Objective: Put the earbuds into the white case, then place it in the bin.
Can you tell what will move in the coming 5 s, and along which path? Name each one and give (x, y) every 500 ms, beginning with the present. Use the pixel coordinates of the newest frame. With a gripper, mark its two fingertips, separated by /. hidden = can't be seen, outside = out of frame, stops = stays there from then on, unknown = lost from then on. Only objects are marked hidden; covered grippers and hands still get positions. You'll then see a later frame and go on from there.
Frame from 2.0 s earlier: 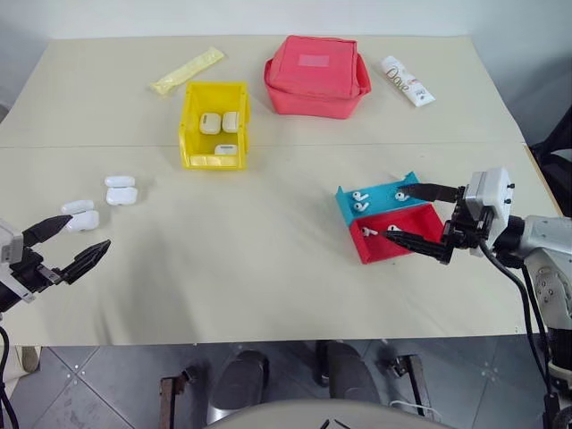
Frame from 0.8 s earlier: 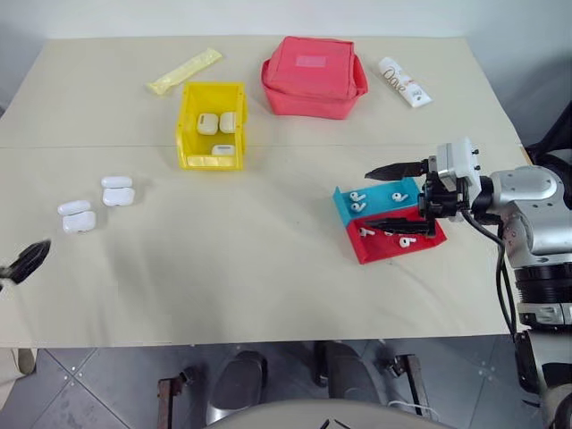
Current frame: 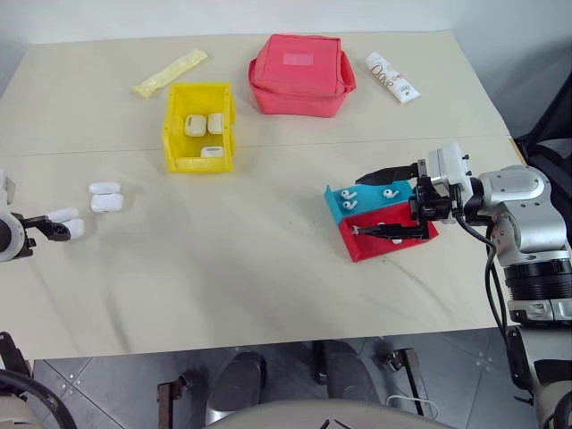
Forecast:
open white earbud case: (65, 224) (66, 224) (66, 222) (64, 222) (67, 220) (64, 221) (62, 223) (71, 209) (121, 146) (267, 161) (304, 219)
white earbud: (384, 227) (384, 227) (384, 227) (384, 227) (384, 227) (384, 227) (382, 226) (382, 226) (390, 228) (394, 228) (399, 230)
white earbud: (399, 239) hidden hidden hidden hidden (399, 238) (397, 237) (397, 237) (405, 240) (408, 240) (413, 241)
white earbud: (348, 194) (348, 194) (348, 194) (348, 194) (348, 194) (348, 194) (345, 194) (345, 193) (354, 195) (358, 195) (364, 196)
red and blue tray: (381, 215) (381, 215) (381, 215) (381, 215) (381, 215) (381, 215) (378, 214) (378, 214) (388, 216) (391, 217) (397, 218)
left gripper: (52, 229)/(71, 235) (58, 222)/(77, 226) (67, 220)/(88, 226) (72, 220)/(95, 227) (74, 217)/(97, 223) (72, 220)/(96, 227) (71, 222)/(93, 230) (74, 206)/(97, 218) (119, 142)/(149, 164) (261, 146)/(283, 185) (302, 201)/(314, 243)
right gripper: (355, 181)/(353, 230) (357, 187)/(356, 235) (358, 188)/(359, 235) (359, 188)/(360, 235) (361, 188)/(362, 235) (366, 192)/(366, 240) (367, 192)/(367, 239) (374, 189)/(373, 236) (391, 182)/(384, 231) (410, 189)/(390, 232) (443, 219)/(413, 256)

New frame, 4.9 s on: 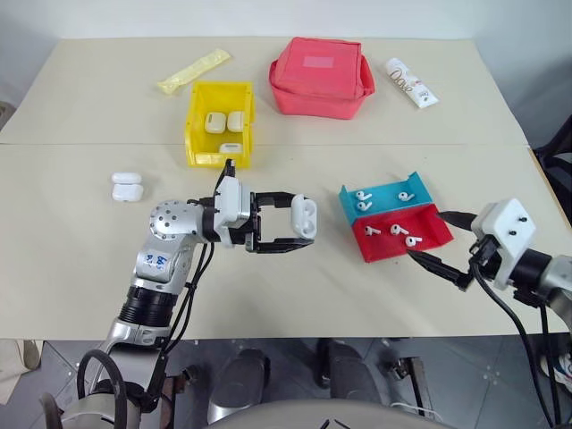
open white earbud case: (304, 217) (303, 228) (307, 236) (309, 242) (307, 245) (306, 245) (306, 240) (318, 214) (325, 212) (326, 215) (327, 218)
white earbud: (399, 230) (399, 230) (399, 230) (399, 230) (399, 230) (396, 224) (389, 210) (357, 190) (333, 193) (333, 199) (334, 205)
left gripper: (302, 198)/(314, 241) (301, 212)/(314, 251) (304, 220)/(319, 259) (307, 226)/(323, 265) (305, 229)/(321, 268) (303, 229)/(319, 267) (302, 224)/(320, 263) (316, 199)/(331, 239) (324, 194)/(337, 240) (324, 198)/(337, 242) (325, 202)/(338, 245)
right gripper: (437, 214)/(407, 251) (465, 240)/(441, 276) (433, 238)/(425, 260) (411, 221)/(402, 238) (403, 221)/(396, 236) (396, 217)/(390, 230) (387, 205)/(382, 214) (349, 181)/(346, 199) (327, 185)/(324, 199) (328, 190)/(325, 205) (330, 196)/(326, 211)

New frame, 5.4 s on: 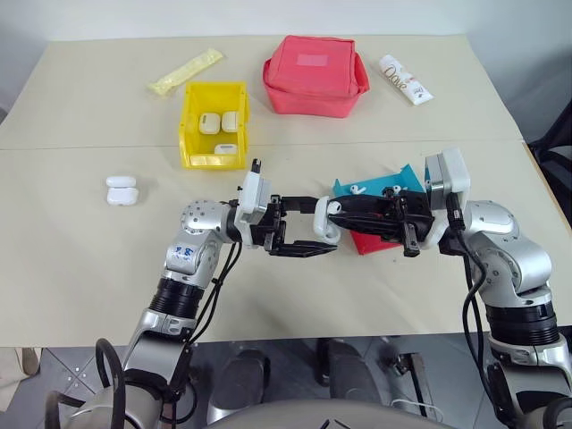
open white earbud case: (327, 221) (302, 199) (276, 180) (254, 164) (278, 176) (299, 199) (306, 219) (307, 227) (306, 229) (304, 230) (309, 234)
left gripper: (325, 205)/(338, 247) (299, 185)/(314, 224) (272, 168)/(290, 202) (248, 154)/(269, 184) (273, 165)/(293, 196) (295, 186)/(313, 221) (302, 205)/(320, 242) (302, 212)/(322, 249) (302, 214)/(322, 251) (300, 215)/(320, 252) (304, 220)/(324, 257)
right gripper: (331, 200)/(327, 216) (358, 199)/(353, 221) (391, 200)/(381, 221) (424, 208)/(408, 226) (460, 232)/(436, 259) (461, 234)/(444, 261) (435, 229)/(427, 249) (418, 229)/(413, 246) (413, 230)/(408, 246) (410, 232)/(406, 245) (400, 225)/(397, 238)

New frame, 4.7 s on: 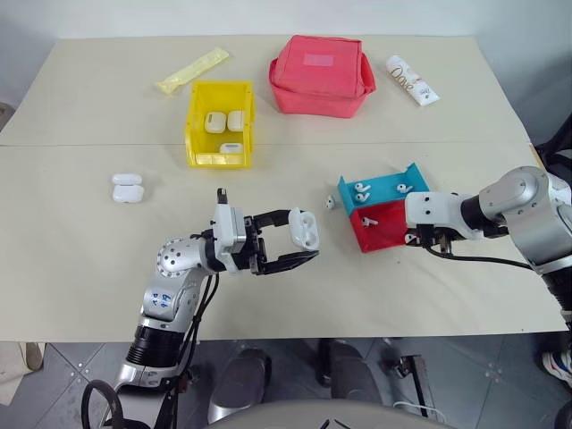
open white earbud case: (303, 230) (313, 237) (330, 227) (327, 226) (325, 227) (327, 228) (321, 211) (278, 193) (273, 181) (281, 198) (281, 205)
white earbud: (412, 238) (398, 226) (334, 207) (333, 209) (334, 213) (335, 215) (328, 203) (282, 186) (276, 173) (284, 189) (283, 196)
left gripper: (299, 215)/(319, 252) (308, 223)/(327, 260) (327, 211)/(343, 254) (325, 209)/(339, 252) (324, 211)/(337, 254) (325, 212)/(339, 255) (318, 195)/(332, 237) (274, 182)/(291, 214) (268, 170)/(287, 201) (276, 187)/(296, 218) (275, 194)/(298, 225)
right gripper: (408, 232)/(406, 244) (394, 220)/(391, 233) (329, 200)/(325, 214) (329, 201)/(324, 216) (331, 205)/(325, 220) (333, 208)/(328, 223) (339, 192)/(324, 240) (459, 216)/(431, 251) (469, 199)/(440, 236) (424, 174)/(407, 200) (411, 171)/(402, 180)

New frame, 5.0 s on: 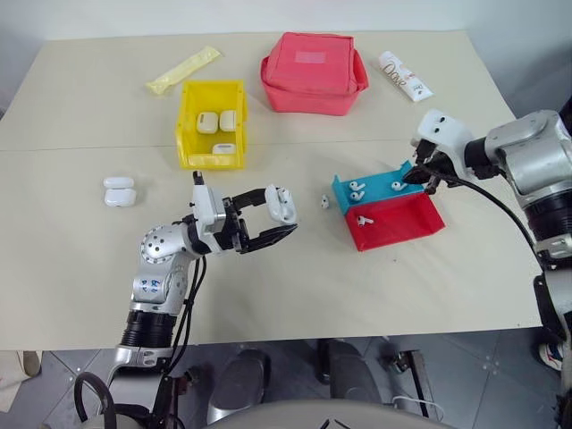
open white earbud case: (281, 205) (280, 204) (273, 201) (270, 204) (268, 207) (265, 210) (266, 209) (273, 210) (298, 208) (309, 215) (314, 216)
white earbud: (283, 196) (282, 194) (276, 191) (272, 195) (270, 198) (267, 200) (268, 200) (275, 200) (302, 199) (316, 206) (322, 204)
white earbud: (357, 186) (357, 186) (355, 186) (350, 185) (350, 185) (349, 185) (347, 182) (340, 167) (339, 164) (333, 198) (321, 203)
left gripper: (275, 194)/(298, 225) (274, 192)/(297, 223) (268, 189)/(290, 220) (264, 193)/(287, 223) (262, 197)/(285, 226) (259, 199)/(283, 229) (260, 199)/(284, 228) (267, 199)/(290, 230) (294, 196)/(314, 231) (307, 203)/(323, 240) (312, 202)/(327, 241)
right gripper: (411, 171)/(402, 180) (384, 169)/(380, 179) (361, 163)/(356, 176) (354, 170)/(349, 184) (349, 175)/(345, 188) (347, 179)/(342, 190) (345, 177)/(341, 189) (341, 161)/(336, 172) (337, 158)/(332, 171) (334, 192)/(325, 204) (323, 197)/(315, 208)

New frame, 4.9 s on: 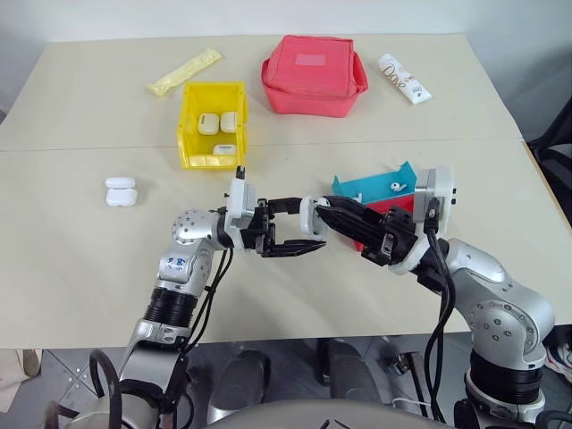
open white earbud case: (314, 218) (317, 208) (320, 206) (322, 211) (323, 216) (316, 210) (316, 205) (320, 204) (322, 202) (321, 205) (320, 212)
white earbud: (321, 206) (325, 197) (327, 196) (329, 201) (328, 206) (322, 202) (323, 196) (326, 194) (329, 192) (328, 196) (326, 203)
white earbud: (321, 203) (321, 204) (322, 205) (327, 210) (329, 215) (336, 209) (336, 204) (329, 203) (326, 202) (326, 205) (324, 214)
left gripper: (311, 205)/(326, 243) (315, 193)/(331, 233) (317, 192)/(332, 231) (320, 197)/(333, 236) (320, 203)/(332, 240) (314, 197)/(327, 234) (314, 192)/(329, 229) (317, 190)/(332, 227) (320, 188)/(334, 226) (319, 192)/(333, 229) (317, 198)/(332, 235)
right gripper: (323, 197)/(316, 208) (323, 198)/(314, 209) (324, 201)/(315, 211) (329, 205)/(321, 215) (331, 210)/(323, 220) (338, 204)/(329, 213) (338, 199)/(328, 207) (331, 198)/(321, 207) (329, 198)/(320, 206) (328, 202)/(319, 210) (324, 209)/(316, 219)

